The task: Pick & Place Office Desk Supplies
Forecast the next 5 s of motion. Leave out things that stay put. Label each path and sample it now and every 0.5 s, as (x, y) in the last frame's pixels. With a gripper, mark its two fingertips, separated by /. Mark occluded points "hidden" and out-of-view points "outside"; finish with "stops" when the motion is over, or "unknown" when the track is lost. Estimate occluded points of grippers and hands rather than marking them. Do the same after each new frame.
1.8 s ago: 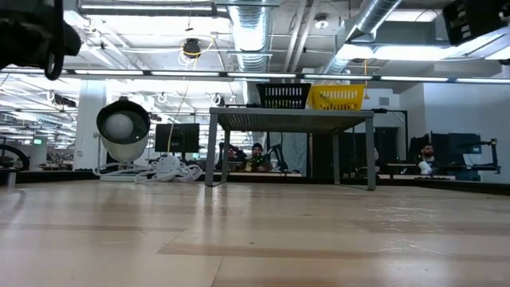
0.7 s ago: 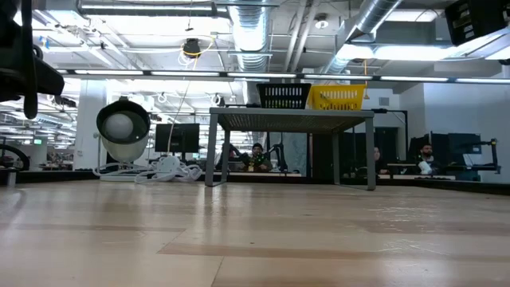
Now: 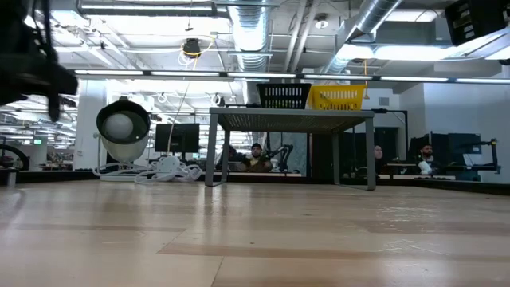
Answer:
blue plastic basket: hidden (2, 165) (53, 164) (64, 166) (71, 167) stops
robot's left gripper: outside (51, 161)/(56, 161) (136, 160)/(139, 159) (149, 159)/(153, 158) (139, 161)/(160, 154) (152, 107)/(163, 93) (29, 83)/(13, 73) (43, 96)/(24, 90) (26, 121)/outside (21, 151)/outside (25, 176)/outside
robot's right gripper: outside/(480, 3) outside/(480, 3) outside/(480, 3) outside/(480, 3) outside/(480, 3) outside/(480, 7) outside/(447, 10) outside/(423, 26) outside/(426, 30) stops

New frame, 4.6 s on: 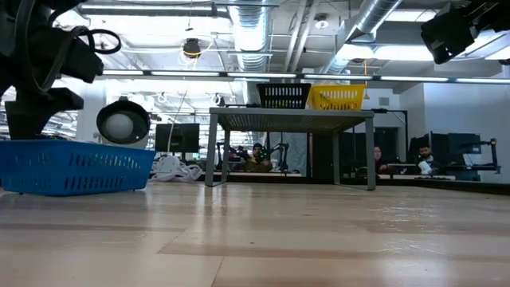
blue plastic basket: (73, 167) (73, 167) (73, 167) (74, 165) (90, 132) (112, 99) (143, 87) (175, 78) (205, 87) (219, 92) (224, 92)
robot's left gripper: (21, 156)/outside (23, 181)/outside (31, 191)/(7, 195) (25, 191)/(24, 191) (51, 152)/(51, 152) (82, 112)/(82, 112) (135, 89)/(135, 89) (166, 86)/(166, 86) (196, 95)/(196, 95) (211, 104)/(211, 104) (213, 104)/(213, 104)

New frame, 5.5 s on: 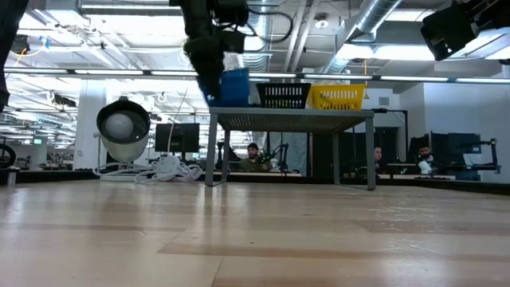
blue plastic basket: (224, 88) (227, 92) (232, 92) stops
robot's left gripper: (216, 100)/(216, 100) (221, 103)/(221, 103) (224, 104)/(224, 104) (221, 104)/(221, 104) (222, 104)/(222, 104) (227, 103)/(226, 102) (225, 93)/(224, 92) (226, 56)/(225, 52) outside outside (133, 13)/outside
robot's right gripper: outside/(429, 23) outside/(429, 23) outside/(429, 23) outside/(429, 23) outside/(429, 23) outside/(433, 21) outside/(433, 21) outside outside outside outside/(470, 4)

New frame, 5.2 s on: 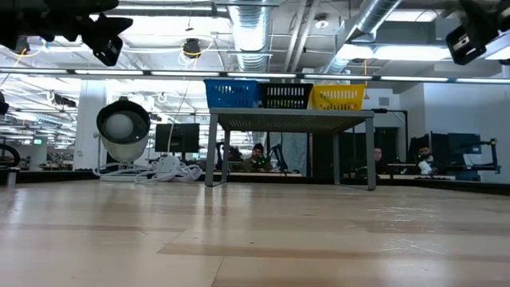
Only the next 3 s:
robot's left gripper: (133, 22)/(120, 6) (136, 45)/(123, 31) (133, 61)/(120, 48) stops
robot's right gripper: outside/(466, 1) outside/(470, 18) outside/(491, 30) outside/(484, 32) stops

